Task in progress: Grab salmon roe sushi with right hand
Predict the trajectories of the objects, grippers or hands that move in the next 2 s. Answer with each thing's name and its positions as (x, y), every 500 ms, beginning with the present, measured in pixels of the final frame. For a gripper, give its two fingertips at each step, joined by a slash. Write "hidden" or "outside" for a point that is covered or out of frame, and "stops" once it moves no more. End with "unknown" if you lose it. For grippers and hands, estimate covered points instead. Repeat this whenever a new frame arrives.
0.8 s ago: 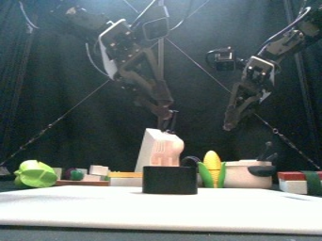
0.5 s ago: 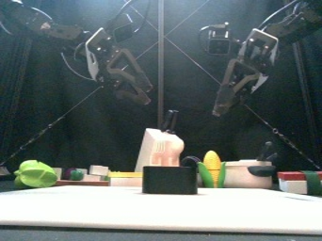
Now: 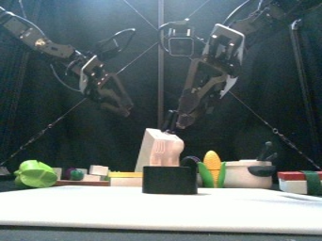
left gripper: (132, 107)/(128, 115) (110, 93)/(107, 102) (100, 82)/(98, 93) stops
right gripper: (179, 125)/(183, 127) (168, 151)/(172, 151) (173, 170)/(176, 167) (171, 184)/(176, 176) (168, 183)/(172, 177)

